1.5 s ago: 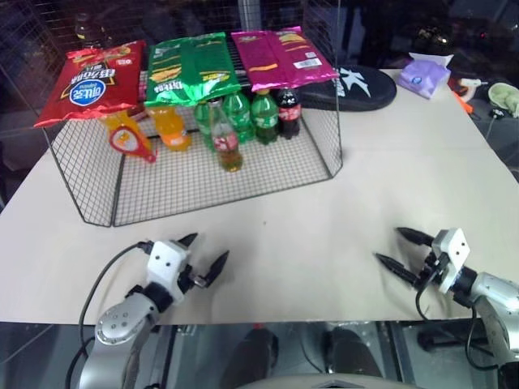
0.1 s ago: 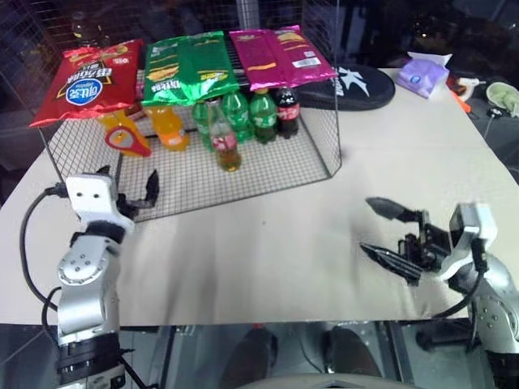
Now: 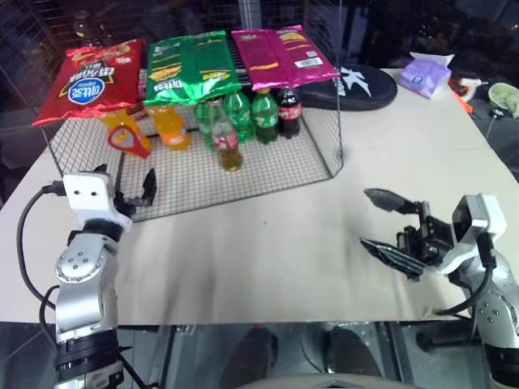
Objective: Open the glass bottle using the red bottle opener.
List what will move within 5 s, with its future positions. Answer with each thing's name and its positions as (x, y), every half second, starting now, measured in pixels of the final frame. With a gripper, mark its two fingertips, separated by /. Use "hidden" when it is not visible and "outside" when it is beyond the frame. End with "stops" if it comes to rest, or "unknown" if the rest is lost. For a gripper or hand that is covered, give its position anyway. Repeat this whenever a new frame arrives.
red bottle opener: (128, 142) (126, 141) (123, 140) (124, 137) (129, 144) (134, 142) (135, 136) (135, 130) (132, 134) (128, 143) (222, 174)
left gripper: (105, 164)/(153, 168) (106, 149)/(147, 153) (106, 135)/(141, 138) (124, 131)/(135, 130) (138, 139)/(145, 134) (147, 137)/(152, 132) (147, 131)/(152, 125) (147, 124)/(152, 119) (146, 126)/(148, 123) (146, 130)/(144, 133) (236, 173)/(241, 169)
right gripper: (360, 238)/(364, 190) (352, 229)/(360, 185) (344, 221)/(355, 179) (342, 222)/(357, 181) (340, 214)/(359, 179) (335, 208)/(355, 179) (335, 213)/(355, 185) (334, 219)/(354, 190) (334, 220)/(352, 190) (333, 220)/(350, 188) (309, 223)/(324, 189)

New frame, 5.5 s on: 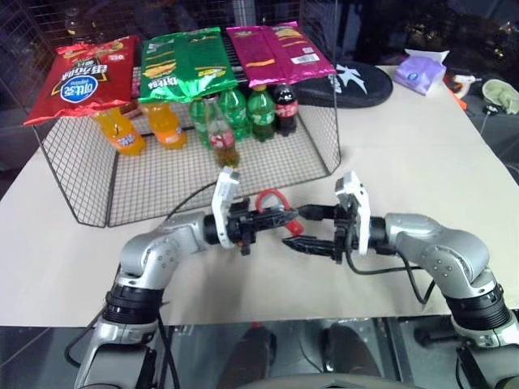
red bottle opener: (278, 211) (281, 209) (289, 200) (328, 187) (355, 173) (353, 175) (349, 180) (352, 167) (350, 164) (336, 174) (337, 175)
glass bottle with red label: (222, 138) (222, 138) (222, 138) (222, 138) (222, 138) (222, 138) (222, 136) (249, 162) (264, 188) (266, 192) (266, 192)
red metal bottle cap: (212, 98) (212, 98) (212, 98) (212, 98) (212, 98) (212, 98) (211, 96) (240, 126) (259, 151) (261, 160) (261, 160)
left gripper: (294, 214)/(298, 212) (299, 214)/(304, 212) (287, 199)/(292, 212) (241, 161)/(262, 174) (199, 110)/(238, 125) (208, 113)/(241, 125) (210, 122)/(238, 130) (242, 154)/(271, 161) (259, 175)/(289, 188) (263, 179)/(294, 194) (260, 169)/(292, 189)
right gripper: (282, 241)/(295, 211) (285, 233)/(292, 223) (292, 224)/(298, 216) (326, 208)/(332, 203) (349, 193)/(356, 190) (346, 195)/(354, 192) (343, 199)/(349, 196) (344, 187)/(352, 184) (343, 185)/(351, 181) (331, 194)/(340, 190) (332, 194)/(341, 190)

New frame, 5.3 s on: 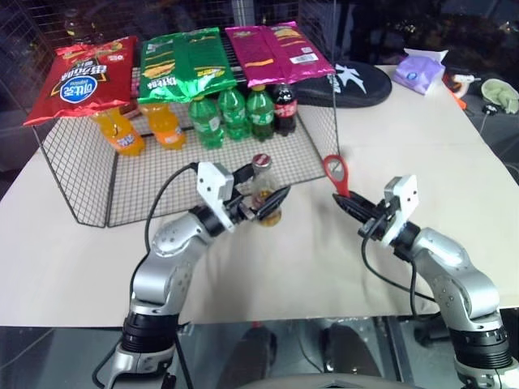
red bottle opener: (337, 175) (337, 175) (337, 173) (324, 165) (297, 155) (283, 156) (279, 159) (278, 161) (281, 156) (285, 151) (319, 122)
red metal bottle cap: (261, 160) (261, 160) (264, 159) (267, 158) (268, 159) (268, 159) (267, 160) (266, 161) (271, 156) (275, 152) hidden
left gripper: (258, 163)/(290, 186) (255, 158)/(290, 183) (257, 158)/(283, 177) (261, 160)/(277, 171) (262, 160)/(279, 172) (262, 160)/(278, 171) (260, 161)/(277, 171) (259, 163)/(276, 172) (263, 160)/(279, 170) stops
right gripper: (332, 194)/(341, 190) (332, 194)/(341, 190) (332, 193)/(341, 189) (322, 184)/(332, 179) (301, 171)/(309, 161) (293, 169)/(295, 156) (291, 169)/(291, 156) (290, 172)/(290, 159) (297, 162)/(295, 147) (304, 152)/(299, 136) (334, 134)/(334, 117)

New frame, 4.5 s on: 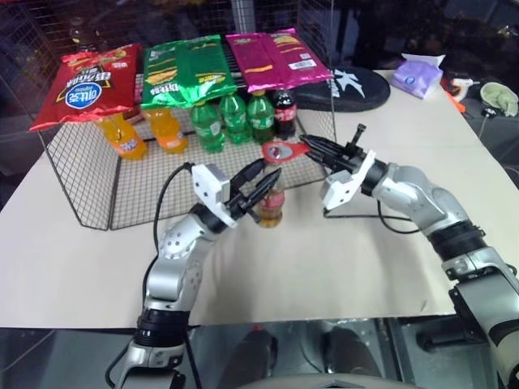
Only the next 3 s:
red bottle opener: (285, 151) (319, 122) (322, 176) (320, 174) (319, 173) (321, 175) (327, 210)
red metal bottle cap: (275, 152) hidden hidden hidden (153, 263) hidden hidden
left gripper: (265, 159)/(281, 169) (265, 159)/(282, 169) (265, 159)/(281, 169) (261, 167)/(283, 181) (258, 172)/(282, 188) (252, 173)/(285, 196) (240, 206)/(268, 232)
right gripper: (304, 152)/(299, 136) (334, 134)/(334, 117) (325, 188)/(332, 181) (322, 186)/(329, 179) (321, 184)/(328, 178) (324, 186)/(331, 179) (332, 227)/(337, 218)

